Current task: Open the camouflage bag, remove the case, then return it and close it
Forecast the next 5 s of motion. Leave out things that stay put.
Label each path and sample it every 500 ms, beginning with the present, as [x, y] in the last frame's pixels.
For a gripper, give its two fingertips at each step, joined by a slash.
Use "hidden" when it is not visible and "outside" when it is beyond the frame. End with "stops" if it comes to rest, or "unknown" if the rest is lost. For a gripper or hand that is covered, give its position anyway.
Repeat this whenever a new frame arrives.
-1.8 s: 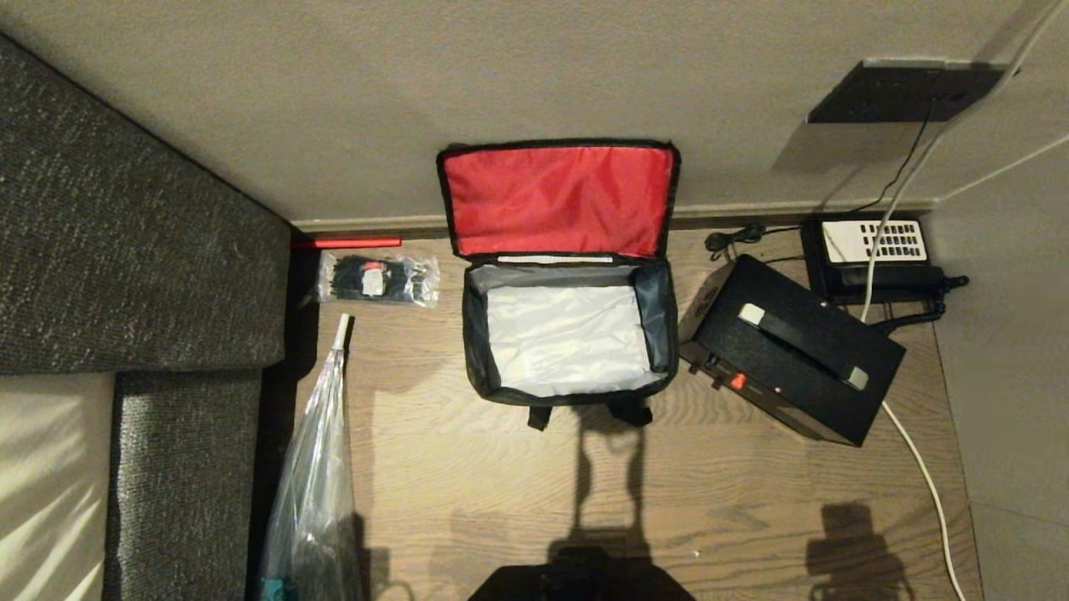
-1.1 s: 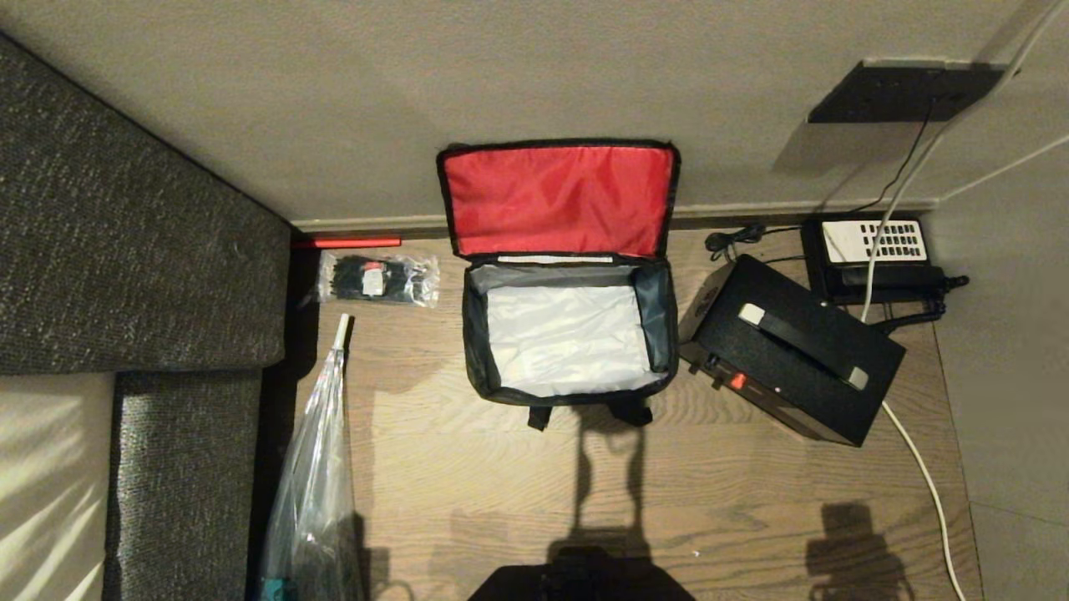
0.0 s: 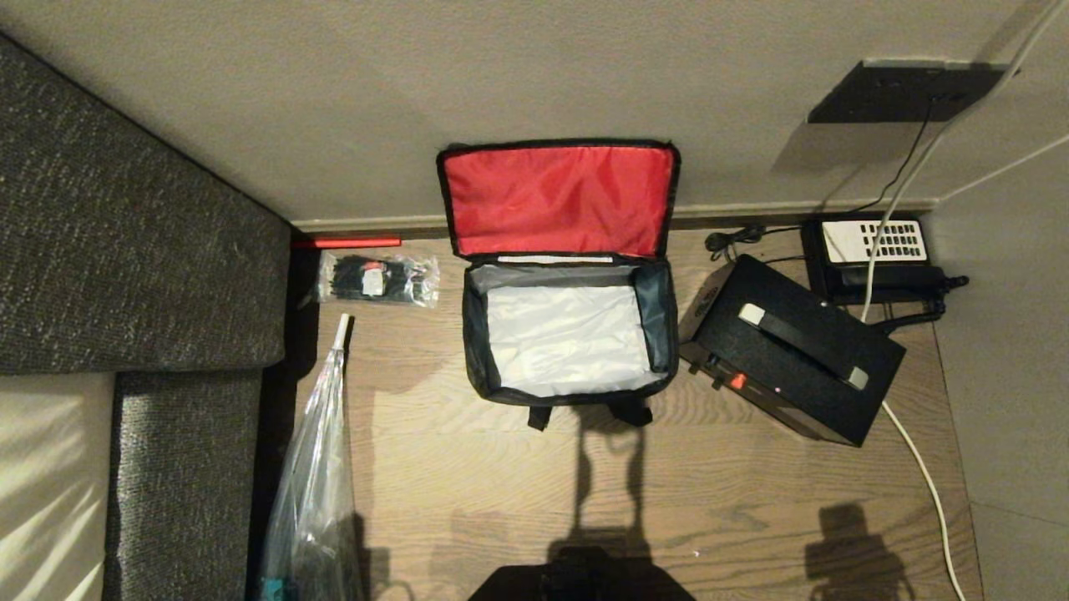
robot's right gripper: outside outside outside outside outside outside outside [933, 423]/[934, 422] [828, 357]/[830, 357] [813, 379]/[854, 354] [827, 342]/[888, 297]

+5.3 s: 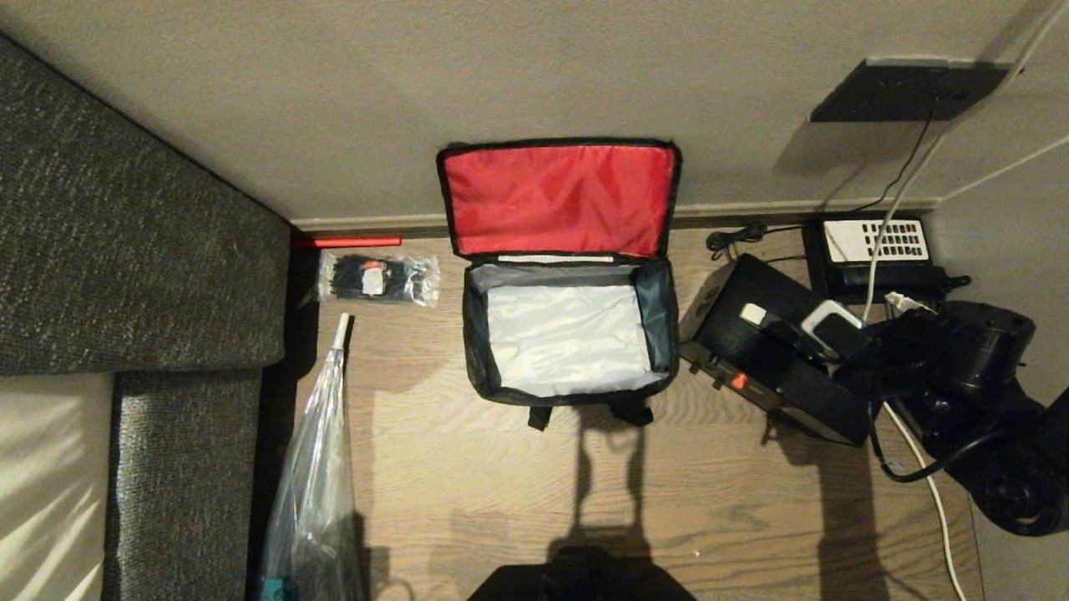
black case with handle: [797, 351] [797, 351] [797, 351] [797, 351] [798, 348] [799, 342] [801, 337] [803, 334] [802, 334] [805, 336] [827, 337]
robot's right gripper: [833, 335]/[895, 282] [820, 344]/[883, 291] [809, 347]/[874, 297] [802, 340]/[866, 293] [801, 324]/[867, 279] [807, 302]/[879, 259] [818, 284]/[894, 243] [824, 280]/[899, 241] [832, 284]/[902, 245] [850, 286]/[877, 270] [863, 292]/[871, 287]

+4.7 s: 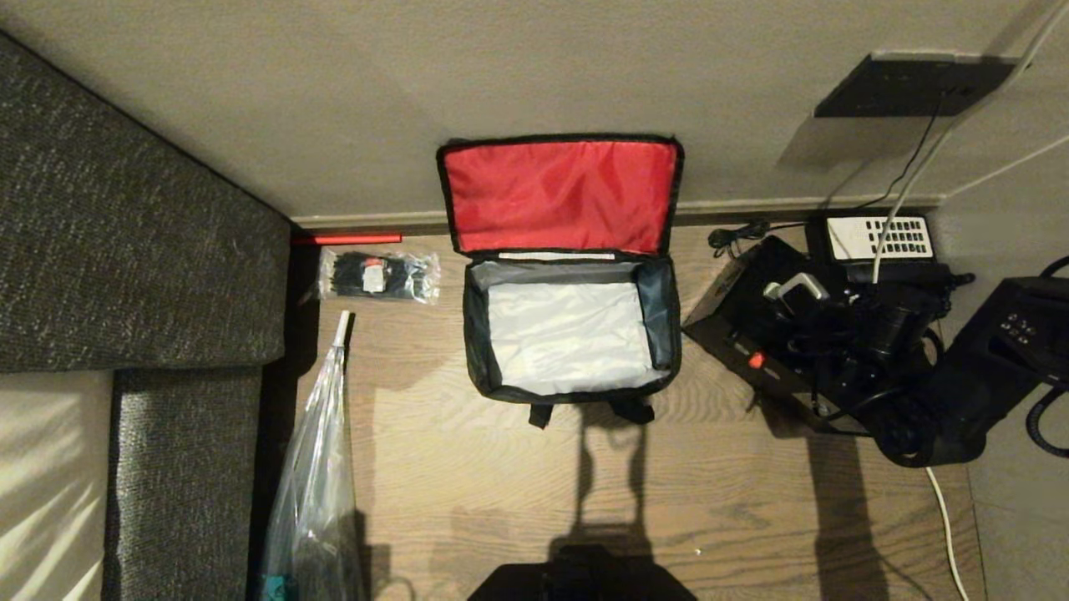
black case with handle: [808, 336] [843, 338] [877, 341] [792, 323] [707, 305] [659, 305] [588, 302] [586, 340] [600, 324] stops
robot's right gripper: [857, 287]/[864, 283] [887, 289]/[896, 283] [958, 266]/[970, 258] [900, 209]/[914, 199] [747, 211]/[761, 200] [636, 238]/[647, 221] [564, 255]/[572, 233] [534, 287]/[538, 265] [561, 280]/[564, 260] [567, 284]/[570, 266] [568, 296]/[571, 278]

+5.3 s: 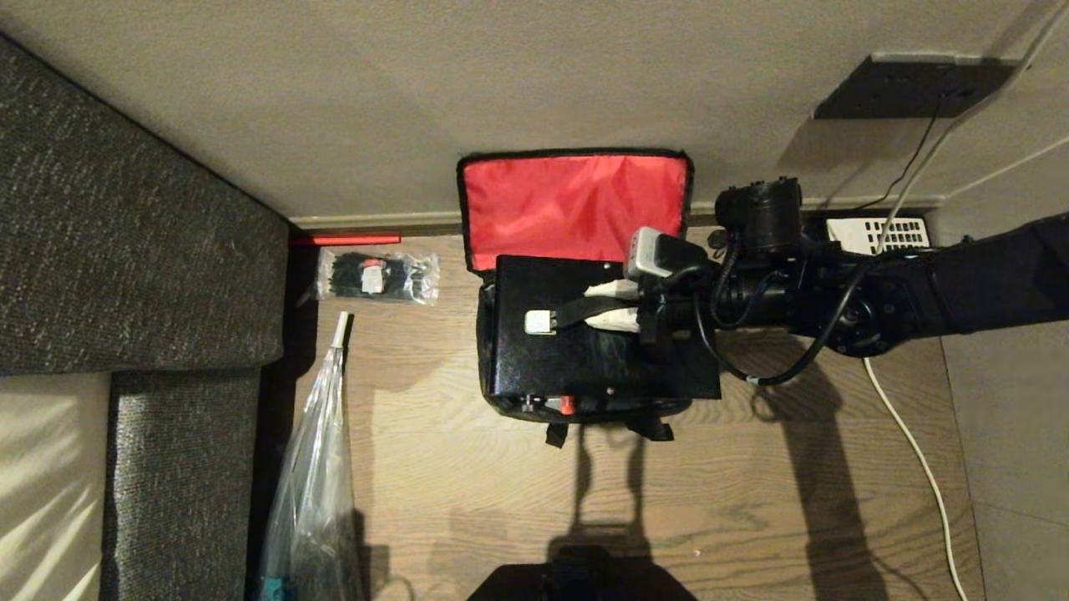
camouflage bag with red-lined lid: [580, 289] [587, 289] [593, 287] [597, 284] [601, 283] [600, 289] [594, 291] stops
robot's right gripper: [574, 295]/[577, 278] [583, 284]/[586, 266] [583, 268]/[587, 250] [590, 276]/[594, 259] [590, 289]/[593, 272] [577, 307]/[580, 291] [563, 318]/[567, 296] [564, 336]/[575, 284] [654, 352]/[668, 318] [809, 401]/[810, 400] [836, 405]/[837, 404]

